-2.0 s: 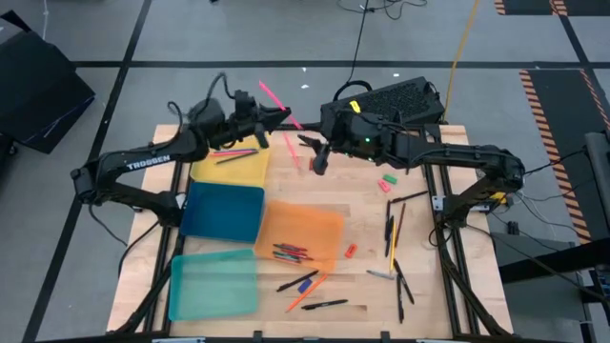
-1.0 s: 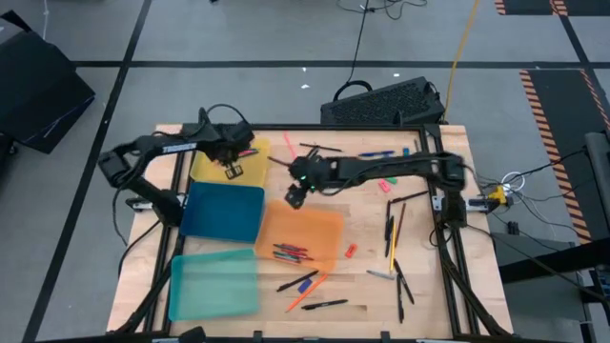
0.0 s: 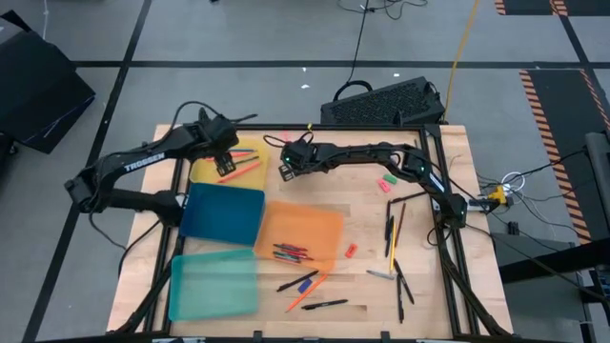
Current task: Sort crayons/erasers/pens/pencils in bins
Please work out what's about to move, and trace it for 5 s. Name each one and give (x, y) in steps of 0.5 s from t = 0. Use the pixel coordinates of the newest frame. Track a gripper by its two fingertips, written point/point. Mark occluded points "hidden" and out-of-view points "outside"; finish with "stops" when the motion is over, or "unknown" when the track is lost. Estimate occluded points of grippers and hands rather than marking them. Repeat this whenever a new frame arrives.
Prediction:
pink pencil: (292, 151) (291, 152) hidden hidden hidden (298, 171) (298, 171) (302, 159) (304, 131) (305, 109) (305, 104)
robot's left gripper: (221, 142)/(227, 153) (221, 140)/(227, 150) (222, 140)/(227, 150) (220, 141)/(226, 151) (215, 147)/(220, 157) (217, 147)/(222, 157) (222, 146)/(228, 156) (253, 137)/(259, 145) (272, 131)/(277, 140) (294, 116)/(299, 132) (312, 106)/(315, 119)
robot's right gripper: (296, 166)/(300, 164) (299, 173)/(299, 173) (328, 184)/(328, 184) (303, 181)/(308, 176) (292, 181)/(301, 175) (303, 182)/(312, 176) (320, 185)/(322, 183) (317, 176)/(318, 175) (319, 145)/(319, 145) (318, 125)/(318, 125) (317, 124)/(318, 123)

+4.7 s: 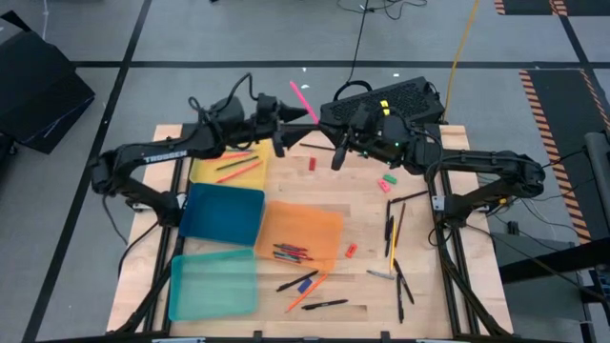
pink pencil: (305, 104) (305, 104) (306, 105) (255, 133) (236, 174) (238, 179) stops
black pencil: (321, 148) (321, 148) (321, 148) (321, 148) (321, 148) (321, 148) (321, 148) (321, 148) (321, 148) (310, 133) (302, 100)
robot's left gripper: (309, 111)/(312, 128) (313, 108)/(314, 116) (313, 112)/(313, 113) (254, 137)/(254, 138) (228, 169)/(229, 172) (228, 157)/(231, 170) (230, 146)/(239, 157) (232, 150)/(243, 160) (242, 121)/(252, 131) (245, 121)/(252, 132) (286, 110)/(292, 121)
robot's right gripper: (317, 123)/(318, 122) (317, 123)/(318, 122) (316, 128)/(318, 124) (327, 152)/(334, 141) (332, 141)/(339, 133) (335, 146)/(341, 138) (334, 155)/(336, 146) (339, 158)/(339, 151) (338, 156)/(339, 155) (327, 142)/(327, 142) (319, 117)/(319, 117)

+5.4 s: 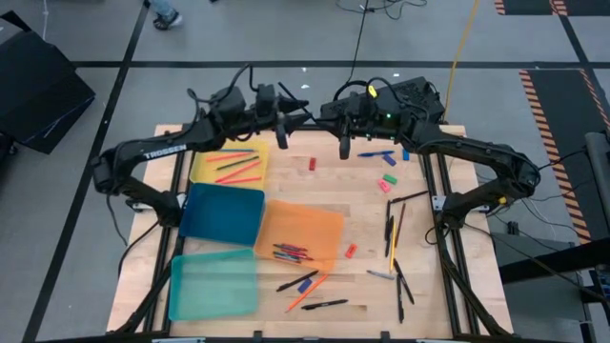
black pencil: (297, 103) (289, 106) (269, 125) (243, 156) stops
brown pencil: (400, 225) (400, 225) (400, 225) (400, 225) (400, 225) (400, 225) (400, 225) (400, 225) (400, 225) (400, 223) (387, 206)
robot's left gripper: (308, 103)/(312, 113) (308, 110)/(308, 110) (245, 139)/(245, 140) (226, 162)/(226, 164) (232, 157)/(232, 162) (230, 146)/(233, 150) (228, 143)/(231, 147) (232, 143)/(235, 147) (232, 144)/(235, 148) (229, 146)/(232, 150) (232, 133)/(235, 137)
robot's right gripper: (316, 121)/(316, 120) (316, 121)/(317, 117) (330, 145)/(334, 134) (343, 139)/(347, 130) (343, 139)/(348, 129) (358, 156)/(362, 148) (369, 175)/(374, 166) (400, 198)/(411, 196) (394, 216)/(405, 215) (400, 212)/(404, 212) (398, 201)/(398, 201)

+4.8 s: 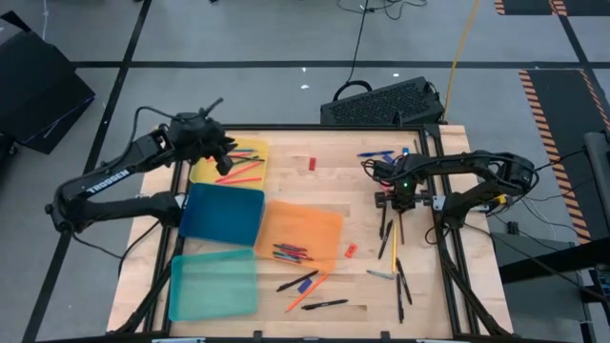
brown pencil: (400, 223) (367, 180) (351, 166) (335, 153) (314, 142) (271, 147) (232, 156) stops
dark purple pen: (410, 195) (413, 179) (412, 179) (412, 178) (412, 178) (412, 178) (412, 178) hidden (412, 178) stops
robot's left gripper: (235, 140)/(237, 144) (240, 131)/(242, 135) (289, 135)/(292, 144) (321, 147)/(322, 157) (323, 153)/(323, 154) (248, 148)/(248, 149) (221, 163)/(221, 164) (225, 152)/(227, 162) (223, 137)/(229, 151) (219, 133)/(226, 145) (233, 135)/(241, 145)
robot's right gripper: (402, 209)/(403, 209) (364, 170)/(365, 170) (327, 134)/(328, 133) (323, 134)/(323, 134) (323, 135)/(323, 134) (331, 165)/(334, 155) (337, 185)/(342, 174) (363, 209)/(372, 202) (394, 233)/(405, 231) (392, 243)/(401, 242) (395, 238)/(398, 239)

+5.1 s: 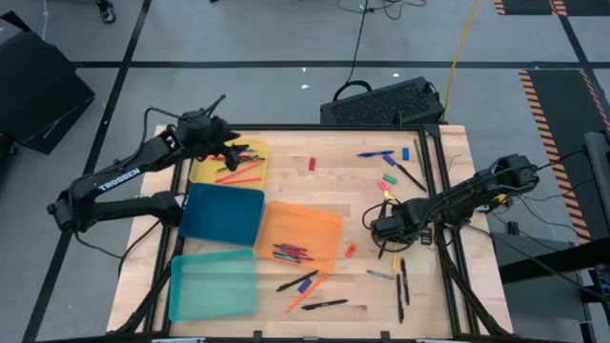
yellow pencil: (394, 249) (369, 198) (345, 148) (339, 138) (336, 138) (256, 134) (245, 153) (239, 162) stops
robot's left gripper: (241, 136)/(249, 146) (274, 143)/(278, 153) (320, 140)/(319, 155) (345, 148)/(343, 158) (337, 152)/(337, 153) (247, 139)/(247, 140) (227, 169)/(228, 171) (225, 164)/(227, 174) stops
robot's right gripper: (397, 235)/(398, 235) (390, 194)/(390, 194) (341, 135)/(341, 135) (339, 135)/(339, 134) (338, 136)/(339, 134) (338, 158)/(344, 149) (373, 177)/(382, 172) (399, 166)/(409, 163) (402, 146)/(410, 145) (409, 143)/(416, 141) (418, 151)/(423, 147)

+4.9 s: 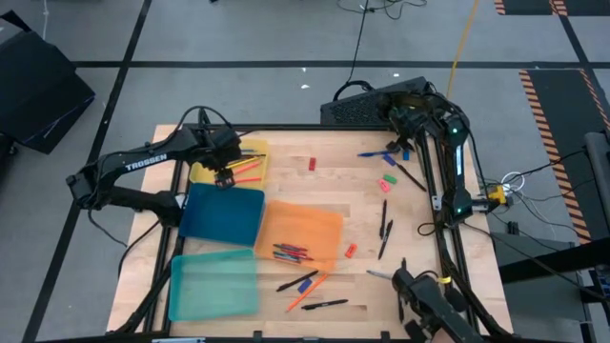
dark green pencil: (419, 159) (417, 159) (403, 149) (384, 147) (346, 146) (311, 136) (307, 140) (285, 144) (234, 151) hidden (237, 160)
robot's left gripper: (225, 160)/(229, 173) (218, 165)/(222, 177) (217, 156)/(225, 167) (221, 149)/(230, 159) (248, 147)/(253, 158) (299, 139)/(300, 154) (308, 150)/(308, 153) (279, 149)/(280, 149) (221, 162)/(221, 164) (221, 168)/(223, 173) (215, 152)/(222, 166)
robot's right gripper: (417, 151)/(422, 146) (412, 156)/(414, 154) (402, 152)/(403, 151) (384, 136)/(384, 136) (335, 143)/(336, 142) (309, 125)/(309, 124) (308, 130)/(308, 129) (314, 145)/(316, 137) (336, 177)/(340, 166) (347, 199)/(349, 187) (366, 258)/(361, 247)

